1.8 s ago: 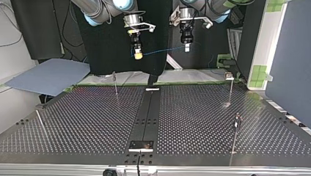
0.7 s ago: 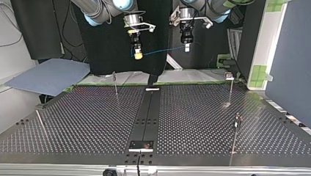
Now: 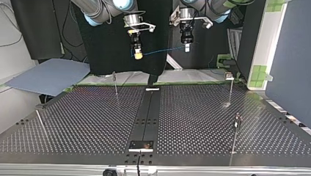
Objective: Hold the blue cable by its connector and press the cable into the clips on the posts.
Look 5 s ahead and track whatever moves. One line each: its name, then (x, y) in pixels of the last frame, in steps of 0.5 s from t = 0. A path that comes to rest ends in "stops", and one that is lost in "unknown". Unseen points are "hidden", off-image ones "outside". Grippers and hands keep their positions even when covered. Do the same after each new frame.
blue cable with connector: (179, 48) (179, 48) (180, 43) (181, 43) (183, 44) (188, 48) (192, 59) (195, 68) (200, 75) (209, 82) (213, 89)
robot's left gripper: (187, 51) (187, 51) (186, 45) (187, 44) (190, 46) (195, 49) (198, 61) (207, 74) (223, 80) (244, 89) (248, 96)
robot's right gripper: (139, 56) (139, 56) (143, 54) (142, 46) (145, 52) (151, 62) (156, 70) (156, 78) (163, 81) (167, 87) (171, 97)

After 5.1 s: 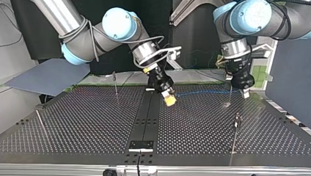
blue cable with connector: (214, 90) (219, 94) (219, 100) (220, 104) (220, 108) (219, 109) (218, 110) (217, 110) (216, 113) (218, 118) (218, 122)
robot's left gripper: (247, 96) (253, 105) (255, 115) (258, 119) (261, 123) (260, 125) (260, 128) (257, 127) (256, 127) (264, 135) (262, 138)
robot's right gripper: (172, 99) (174, 98) (175, 102) (175, 105) (171, 108) (166, 111) (163, 112) (162, 111) (160, 117) (160, 124) (159, 123)

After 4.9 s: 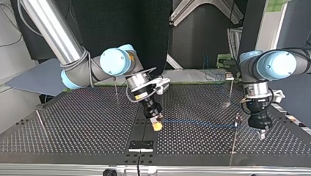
robot's left gripper: (263, 137) (262, 138) (260, 138) (259, 132) (261, 129) (255, 113) (246, 104) (245, 107) stops
robot's right gripper: (159, 124) (157, 124) (158, 123) (159, 123) (161, 122) (164, 121) (165, 121) stops

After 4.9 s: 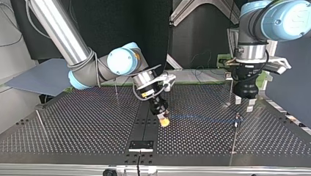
blue cable with connector: (214, 118) (213, 117) (213, 117) (208, 114) (211, 104) (214, 101) (216, 101) (218, 101) (220, 101) (224, 102) (226, 91)
robot's left gripper: (244, 106) (246, 104) (245, 101) (242, 98) (248, 95) (248, 94) (252, 94) (258, 89) (258, 90) (258, 91) (263, 90)
robot's right gripper: (166, 119) (166, 124) (165, 119) (153, 114) (166, 94) (170, 97) (179, 99) (189, 96) (190, 101) (204, 103) (220, 94)

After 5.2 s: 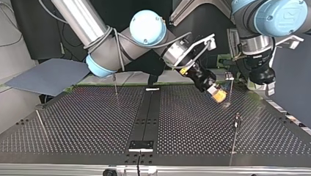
blue cable with connector: (225, 87) (215, 81) (197, 83) (184, 87) (178, 92) (173, 92) (171, 92) stops
robot's left gripper: (266, 90) (255, 92) (241, 92) (238, 92) (236, 92) (233, 91) (226, 92) (217, 97) (200, 94) (187, 93) (177, 93)
robot's right gripper: (219, 93) (203, 97) (177, 99) (163, 103) (161, 108) (154, 108) (150, 110) stops

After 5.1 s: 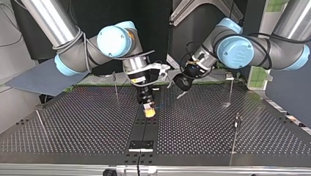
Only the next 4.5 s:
blue cable with connector: (169, 93) (169, 93) (169, 93) (169, 95) (169, 96) (169, 97) (170, 98) (173, 100) (178, 100) (187, 98)
robot's left gripper: (175, 92) (174, 97) (171, 97) (167, 102) (166, 108) (167, 109) (166, 109) (170, 109) (179, 108) (192, 103)
robot's right gripper: (151, 110) (151, 110) (152, 110) (153, 109) (153, 109) (153, 109) (153, 109) (153, 109) (154, 105) (158, 101)

